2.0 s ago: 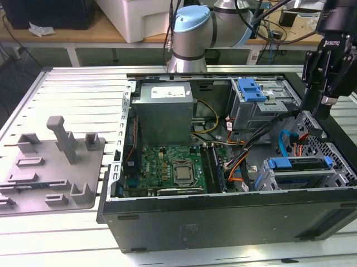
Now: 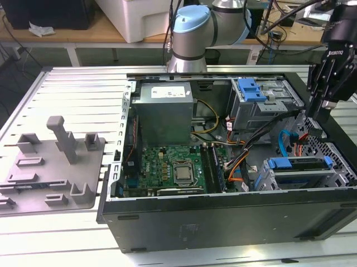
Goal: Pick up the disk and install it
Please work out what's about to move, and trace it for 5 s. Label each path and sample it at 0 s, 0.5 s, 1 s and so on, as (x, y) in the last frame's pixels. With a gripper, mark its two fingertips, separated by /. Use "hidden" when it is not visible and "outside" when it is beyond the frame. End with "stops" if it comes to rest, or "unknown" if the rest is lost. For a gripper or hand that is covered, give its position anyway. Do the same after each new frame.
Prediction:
black SATA power connector: (315, 132) (315, 132) (315, 132) (315, 132) (315, 132) (315, 132) (315, 132) (315, 132) (315, 133) (313, 132) (308, 129)
gripper: (312, 117)/(319, 120) (312, 119)/(318, 123) (312, 122)/(318, 125) (312, 123)/(318, 126) (312, 124)/(319, 128) (312, 126)/(319, 130) (313, 127)/(320, 131) (313, 128)/(319, 131) (314, 129)/(316, 130) (313, 128)/(314, 129) (307, 124)/(309, 124)

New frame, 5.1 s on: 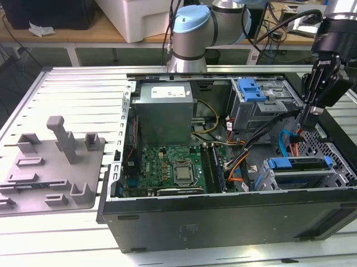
black SATA power connector: (307, 129) (306, 129) (304, 127) (301, 125) (302, 128) (304, 131) (305, 134) (305, 137) stops
gripper: (307, 124)/(308, 124) (306, 124)/(307, 125) (306, 124)/(308, 125) (300, 120)/(302, 121) (300, 118)/(302, 120) (303, 123)/(305, 124) (306, 130)/(308, 131) (306, 132)/(308, 134) (306, 134)/(308, 136) stops

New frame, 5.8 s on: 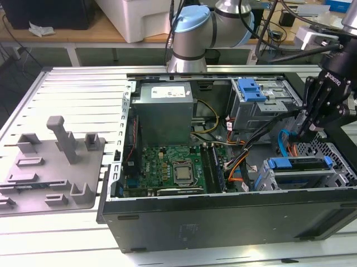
black SATA power connector: (304, 140) (304, 141) (304, 141) (304, 141) (304, 141) (306, 144) (308, 146) (310, 148) (312, 149) stops
gripper: (304, 135)/(306, 137) (304, 136)/(305, 139) (304, 137)/(306, 140) (304, 137)/(306, 140) (305, 137)/(306, 140) (306, 138)/(307, 140) (309, 141)/(310, 143) (312, 143)/(313, 145) stops

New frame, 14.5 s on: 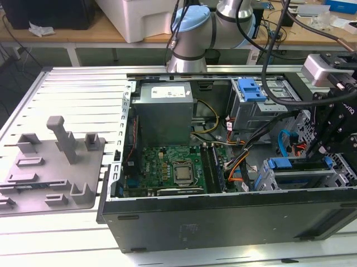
gripper: (313, 152)/(315, 155) (313, 152)/(315, 155) (313, 153)/(314, 156) (312, 153)/(314, 156) (312, 154)/(314, 157) (312, 154)/(313, 157) (311, 154)/(313, 157) (311, 154)/(313, 157) (310, 151)/(315, 160) (309, 145)/(314, 154) (307, 137)/(312, 145)

